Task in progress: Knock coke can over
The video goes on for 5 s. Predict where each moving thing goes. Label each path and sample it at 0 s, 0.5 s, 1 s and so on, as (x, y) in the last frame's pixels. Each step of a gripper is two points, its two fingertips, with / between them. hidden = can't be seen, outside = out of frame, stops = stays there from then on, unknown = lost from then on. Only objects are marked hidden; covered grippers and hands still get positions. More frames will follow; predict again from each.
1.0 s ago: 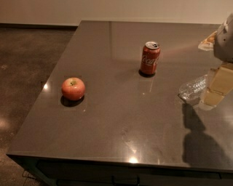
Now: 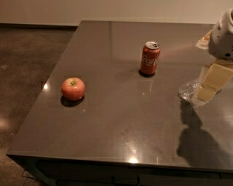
red coke can: (150, 58) (150, 58) (150, 58) (150, 58) (150, 58) (150, 58) (150, 58) (150, 58) (150, 58) (152, 57) (155, 56)
robot gripper: (197, 103)/(197, 45) (185, 89)/(197, 41) (174, 76)/(197, 38) (165, 69)/(191, 37) (157, 66)/(183, 37) (150, 64)/(176, 37) (146, 63)/(172, 39) (144, 62)/(165, 42) (145, 58)/(153, 51) (147, 56)/(155, 49) (150, 56)/(157, 49)

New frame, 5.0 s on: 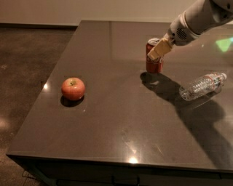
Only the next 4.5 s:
red coke can: (155, 56) (154, 59) (153, 63) (150, 66) (148, 67) (148, 70) (147, 72) (147, 74) stops
robot gripper: (150, 56)/(157, 49) (150, 60)/(156, 53) (149, 66)/(154, 58) (146, 70)/(151, 61) (144, 72)/(148, 63) (144, 74)/(148, 65) (144, 77)/(147, 68) (143, 79)/(147, 69) (143, 80)/(146, 70) (143, 81)/(146, 70)

